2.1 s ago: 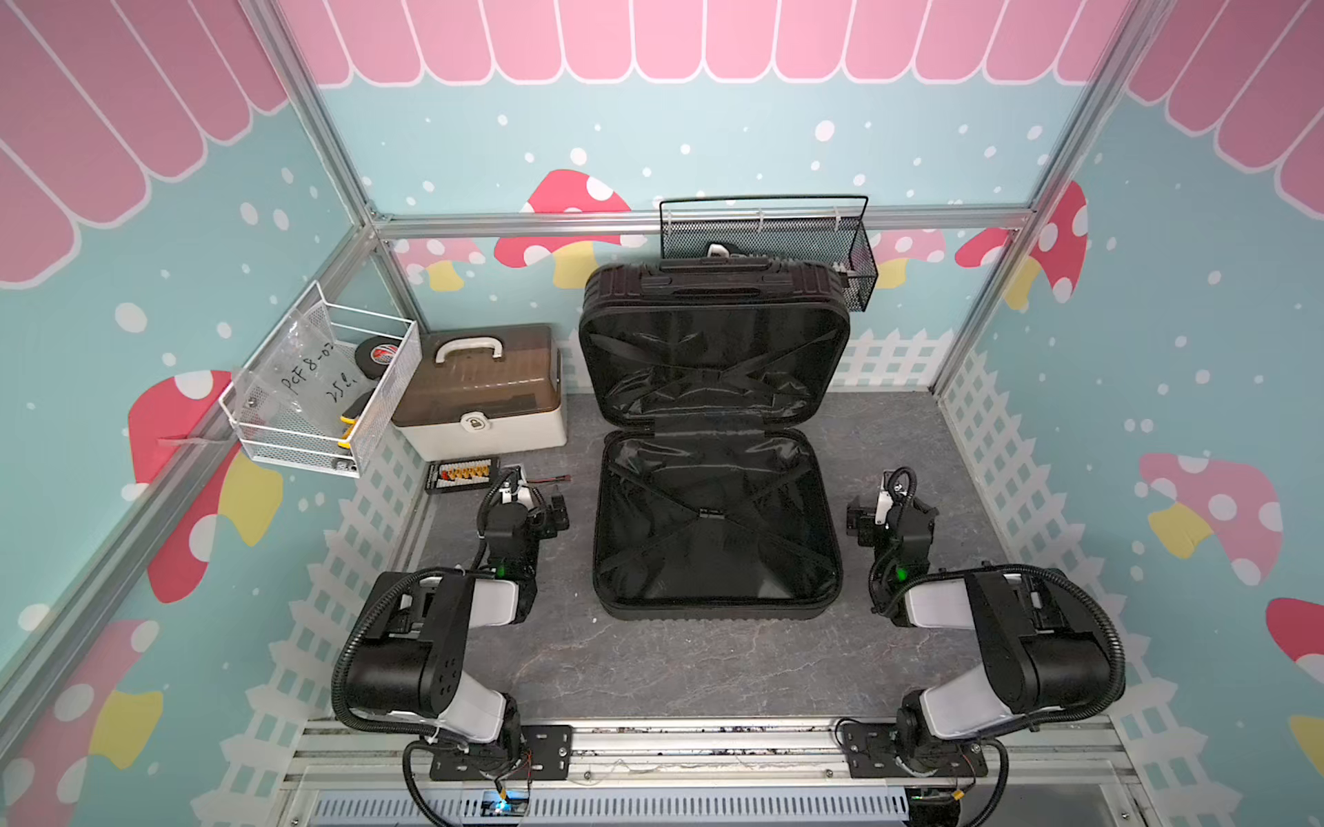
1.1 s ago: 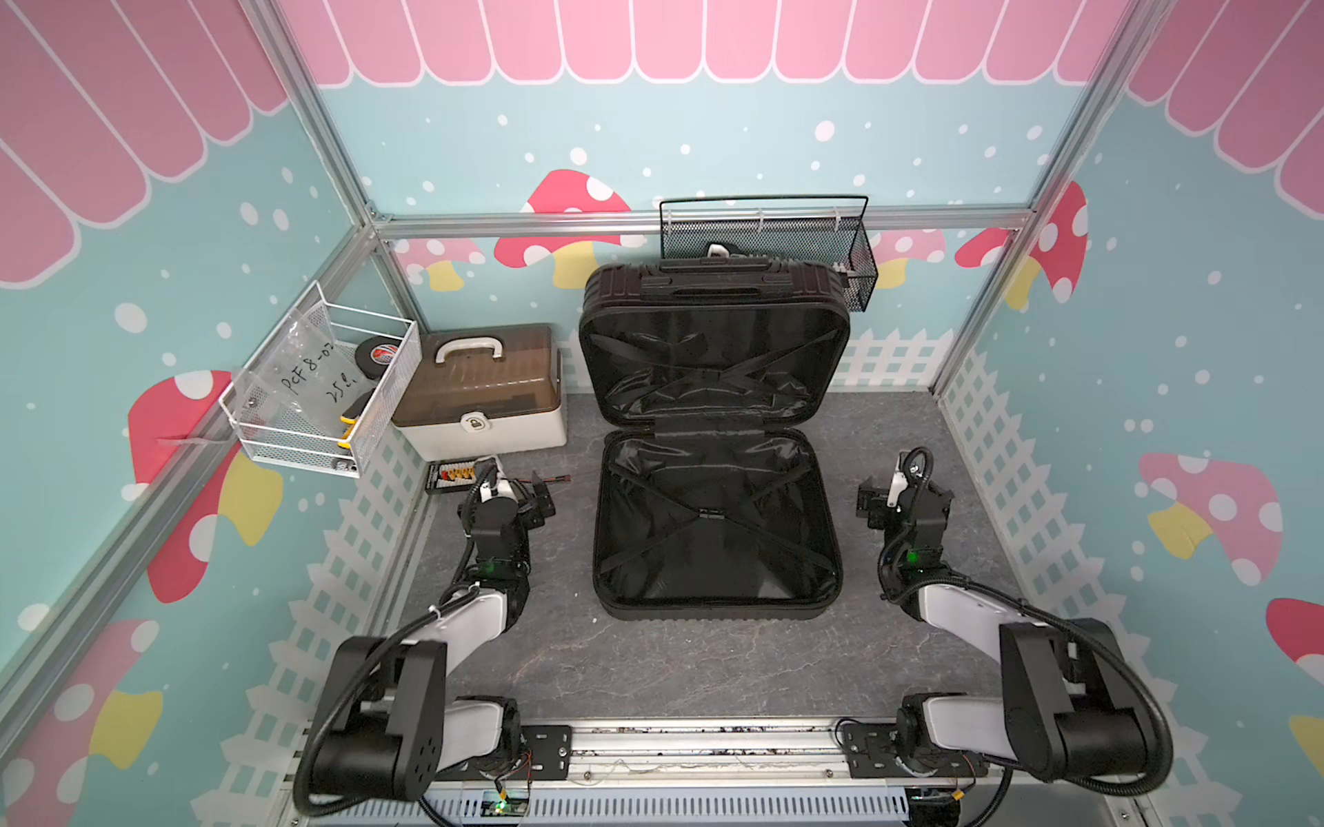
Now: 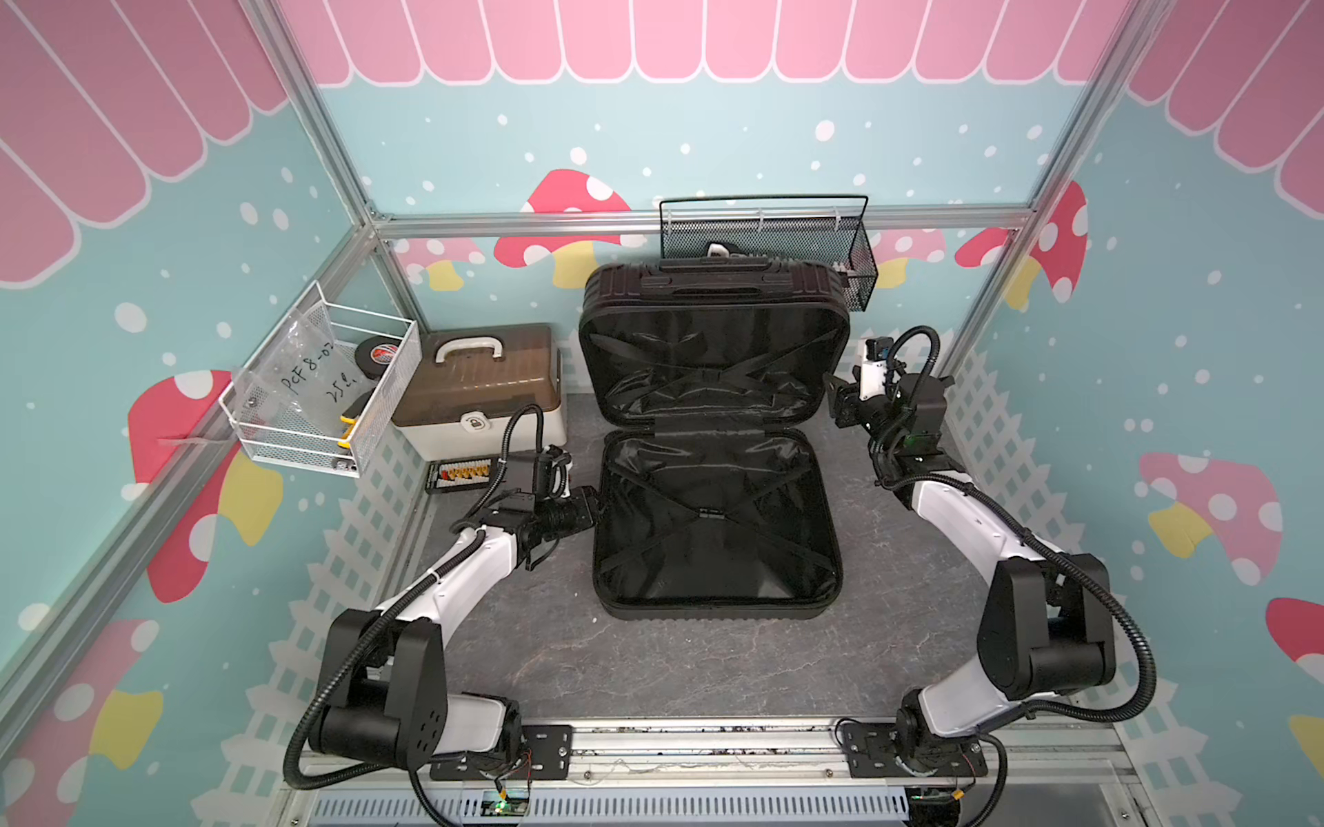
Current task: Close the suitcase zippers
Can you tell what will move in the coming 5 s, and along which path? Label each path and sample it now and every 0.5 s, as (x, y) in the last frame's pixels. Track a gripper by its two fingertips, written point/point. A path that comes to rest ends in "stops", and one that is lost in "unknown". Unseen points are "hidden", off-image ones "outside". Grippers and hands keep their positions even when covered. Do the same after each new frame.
black hard-shell suitcase: (716, 438) (714, 438) (716, 469) (716, 484) (712, 493) (705, 497) (683, 493) (669, 490) (680, 485) (714, 473) (724, 473)
robot's left gripper: (590, 511)/(609, 504) (602, 508)/(603, 508) (601, 500)/(603, 500) (592, 485)/(604, 482) (522, 472)/(556, 461) (537, 498)/(582, 480) (557, 541)/(603, 509) (599, 551)/(635, 523) (608, 543)/(628, 527) (616, 487)/(636, 482) (612, 461)/(642, 457)
robot's right gripper: (828, 375)/(855, 370) (830, 368)/(835, 366) (839, 417)/(843, 415) (856, 464)/(880, 461) (879, 501)/(912, 507) (831, 535)/(860, 540) (783, 545)/(812, 541) (772, 537)/(803, 529) (811, 498)/(853, 490) (842, 496)/(887, 490) (838, 499)/(881, 492)

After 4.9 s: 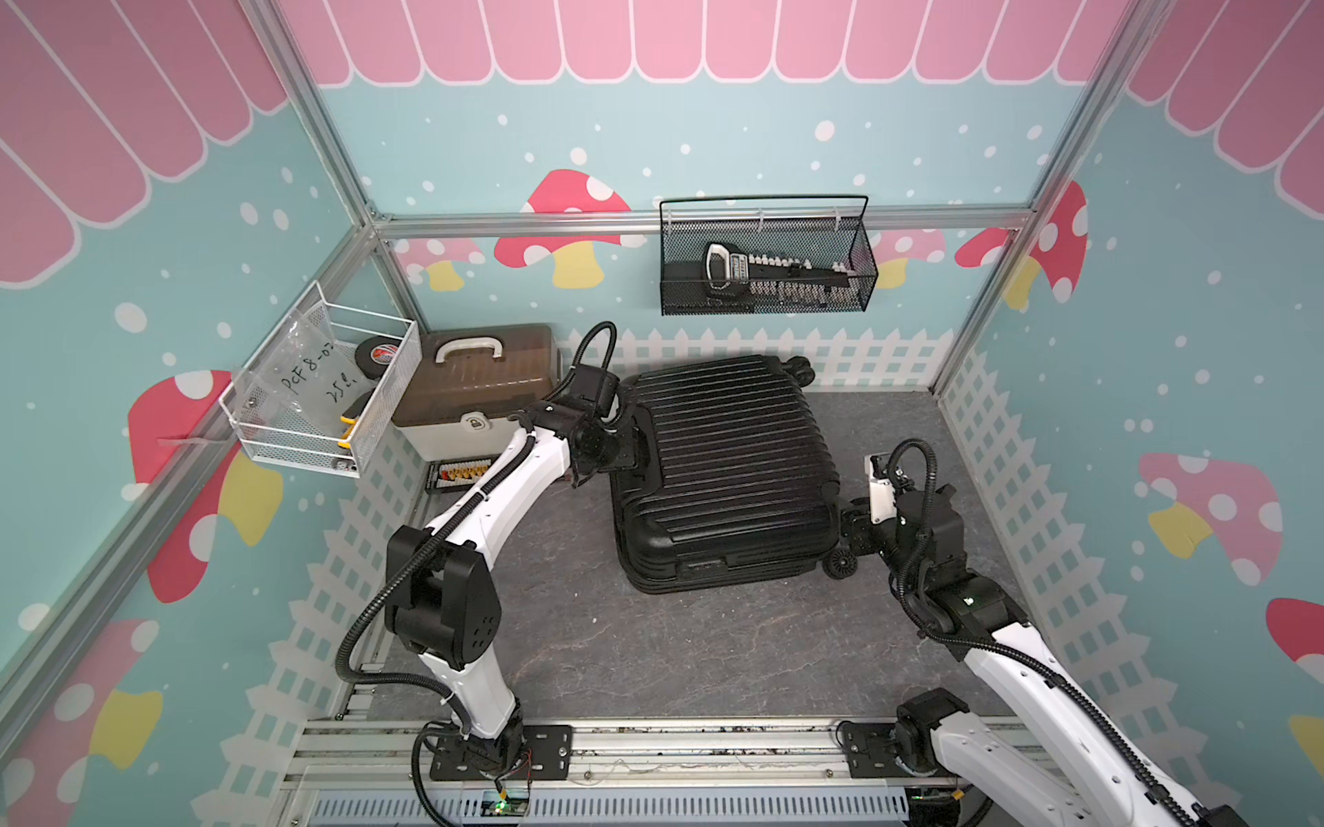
black hard-shell suitcase: (724, 473) (717, 473) (683, 469) (676, 467) (673, 467) (670, 467) stops
robot's left gripper: (611, 461)/(639, 457) (614, 451)/(629, 448) (583, 434)/(596, 432) (578, 426)/(591, 424) (575, 425)/(588, 424) (571, 425)/(584, 423) (570, 425)/(583, 423) (570, 425)/(583, 423) (561, 424)/(587, 419) (672, 447)/(704, 488) (717, 481)/(727, 536)
robot's right gripper: (838, 499)/(882, 492) (836, 502)/(881, 493) (832, 513)/(872, 505) (816, 549)/(844, 546) (795, 560)/(817, 554) (775, 553)/(789, 545) (772, 560)/(783, 553) (762, 557)/(769, 550) stops

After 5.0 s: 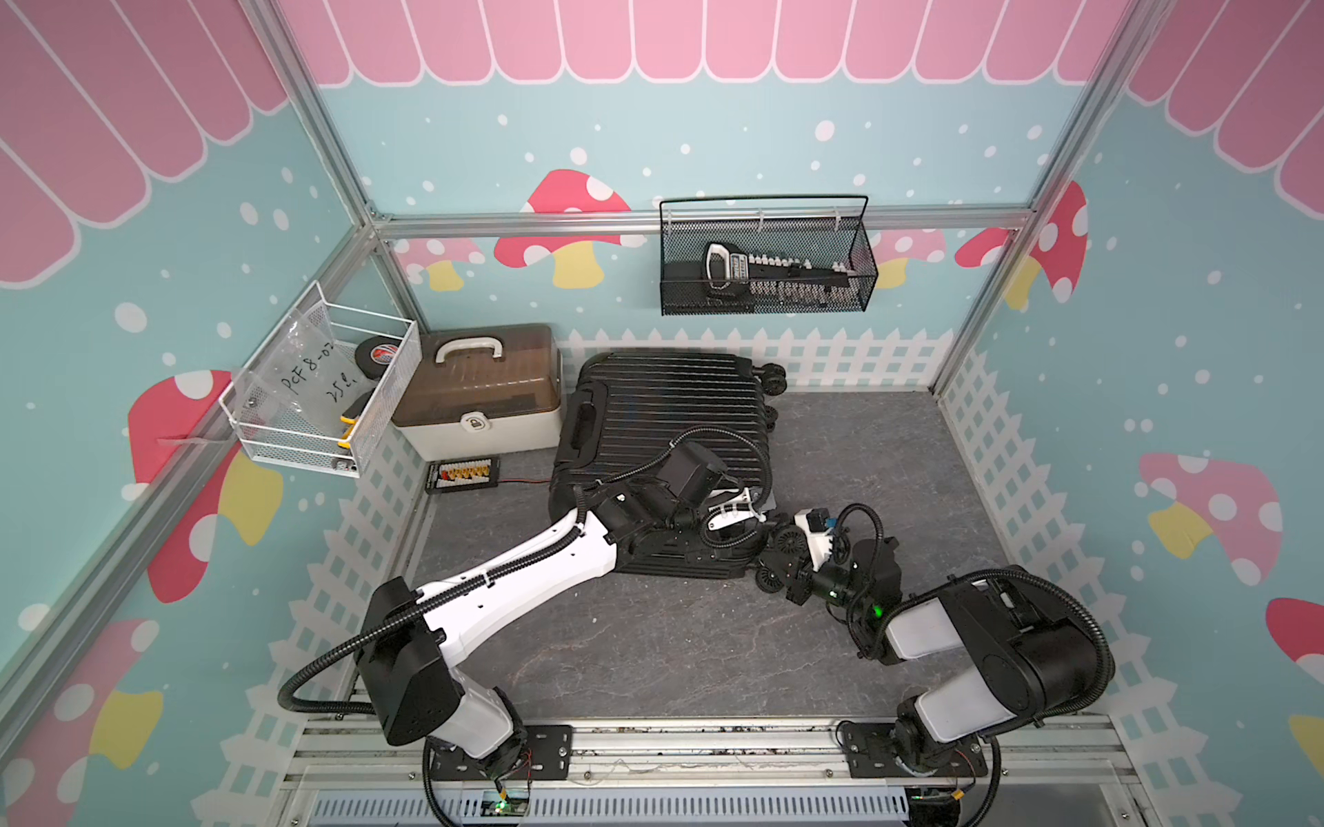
robot's left gripper: (715, 481)/(726, 536) (736, 476)/(747, 527) (747, 469)/(760, 516) (753, 465)/(766, 509) (757, 466)/(772, 506) (639, 382)/(680, 396) (549, 416)/(583, 414) (571, 428)/(587, 426) stops

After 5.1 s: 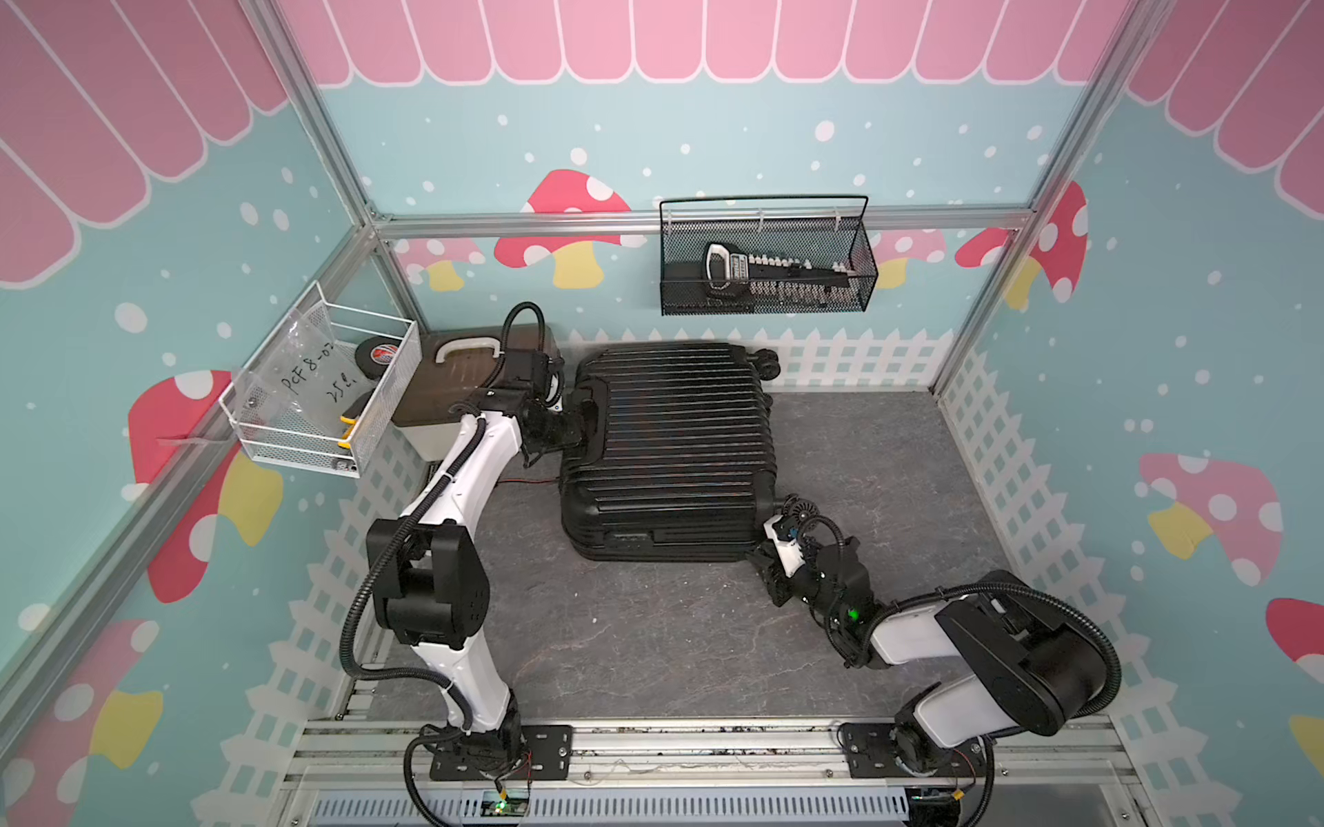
black hard-shell suitcase: (670, 453) (672, 455) (686, 457) (709, 459) (722, 459) (729, 462) (739, 466) (742, 467) (736, 469) (715, 476) (708, 477)
robot's left gripper: (573, 438)/(586, 435) (572, 446)/(585, 442) (581, 447)/(593, 440) (606, 461)/(618, 451) (622, 469)/(633, 457) (622, 466)/(652, 442) (654, 454)/(678, 486) (666, 474)/(661, 515) (679, 506)/(672, 524) (673, 525)/(666, 554) (670, 530)/(666, 542)
robot's right gripper: (749, 553)/(762, 543) (756, 549)/(757, 549) (757, 555)/(758, 554) (749, 562)/(750, 561) (712, 575)/(713, 574) (713, 582)/(714, 581) (756, 588)/(757, 587) (764, 589)/(765, 588) (788, 580)/(789, 579) stops

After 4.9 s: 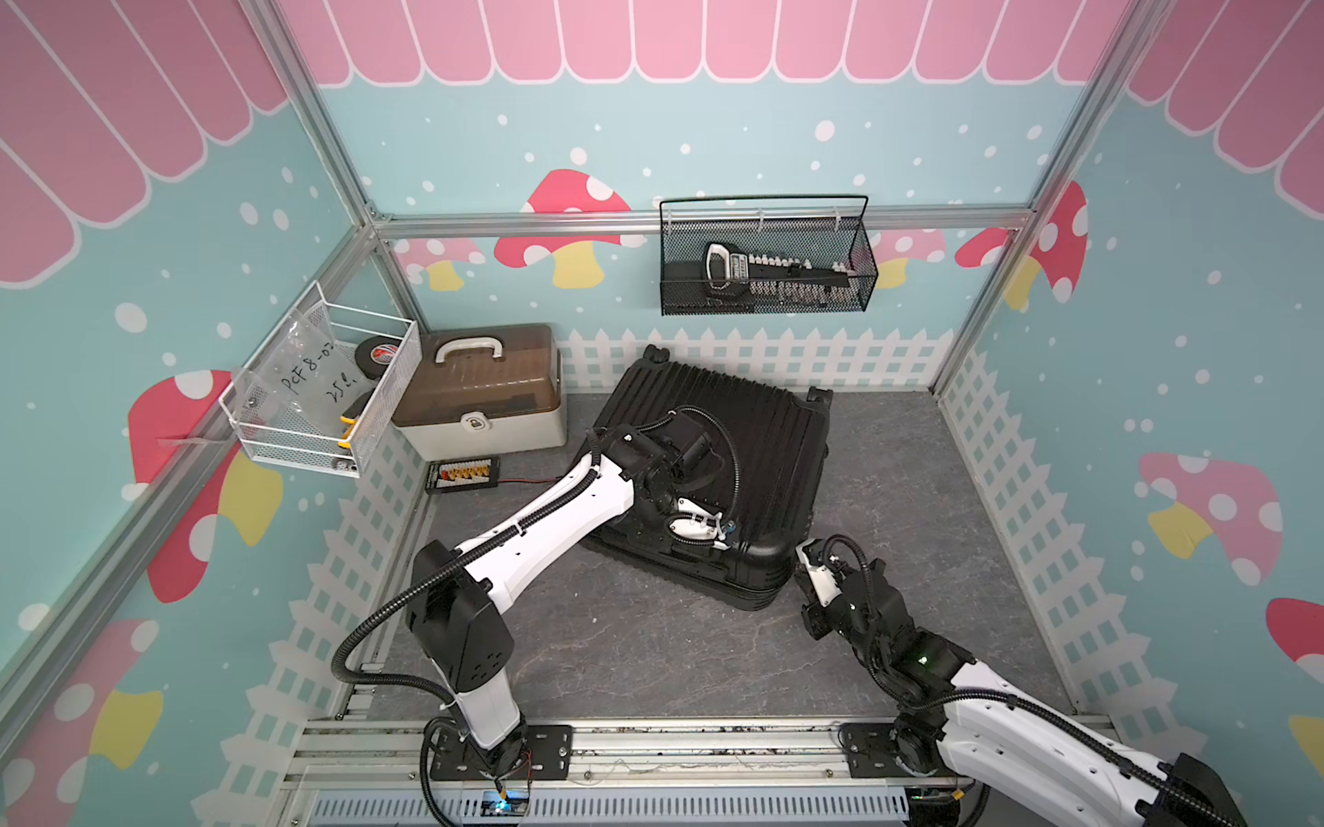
robot's left gripper: (671, 531)/(668, 541) (670, 514)/(666, 527) (684, 513)/(682, 527) (710, 524)/(712, 538) (740, 527)/(745, 539) (757, 525)/(763, 536) (771, 514)/(778, 525) (785, 502)/(793, 511) (787, 501)/(796, 510) (807, 488)/(818, 496) (797, 423)/(827, 446)
robot's right gripper: (797, 577)/(798, 576) (779, 589)/(780, 588) (772, 593)/(772, 592) (773, 591)/(774, 590) (769, 586)/(770, 585) (746, 586)/(747, 585) (721, 590)/(721, 589) (704, 596)/(705, 594) (701, 597)/(702, 596) (702, 602)/(703, 601) (725, 610)/(726, 609)

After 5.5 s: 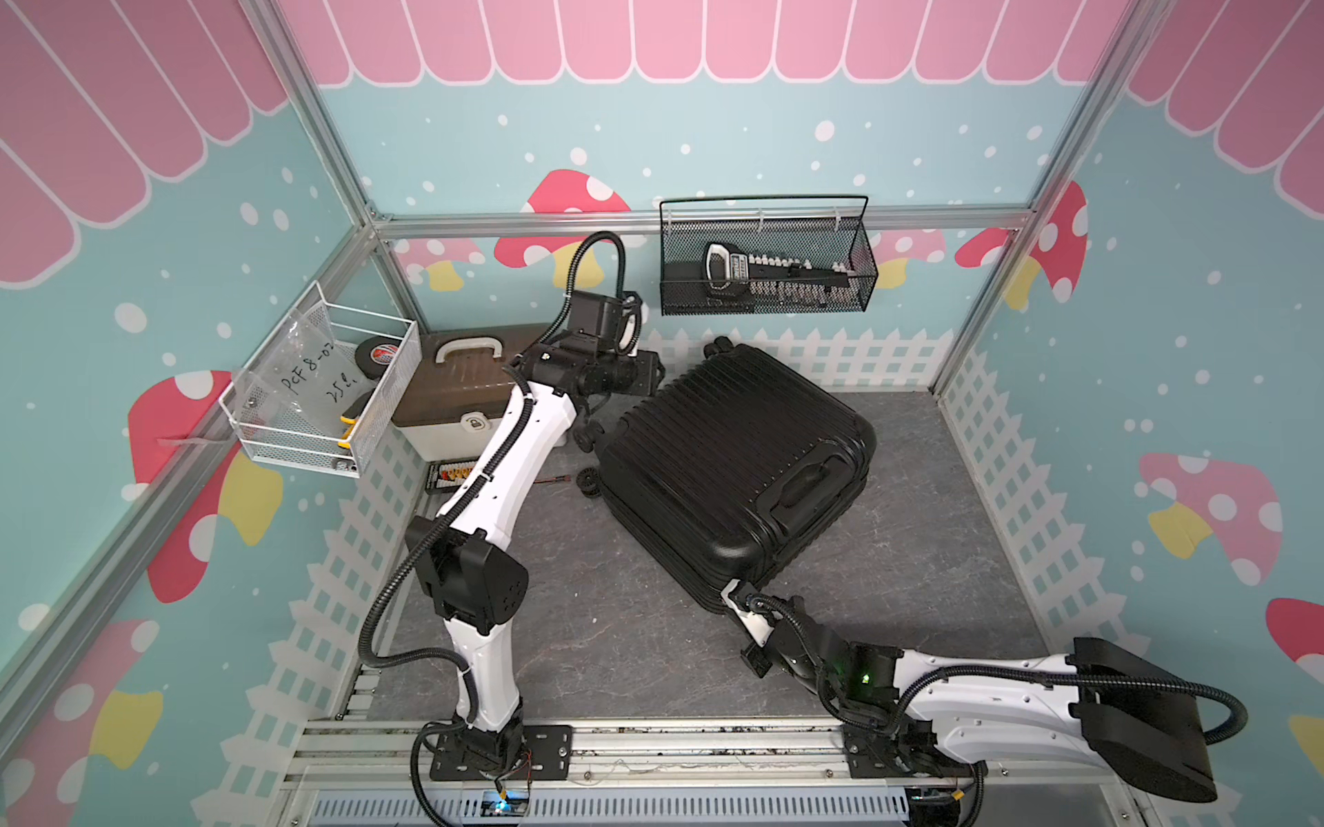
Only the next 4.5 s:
robot's left gripper: (642, 370)/(664, 373) (602, 395)/(616, 394) (605, 424)/(614, 424) (609, 468)/(618, 469) (621, 500)/(631, 501) (592, 477)/(614, 485) (601, 494)/(610, 528) (604, 499)/(612, 533) (615, 520)/(618, 541) (614, 521)/(619, 541)
robot's right gripper: (729, 609)/(730, 608) (730, 609)/(731, 608) (747, 603)/(748, 602) (799, 586)/(800, 585) (835, 572)/(837, 571) (833, 562)/(834, 562) stops

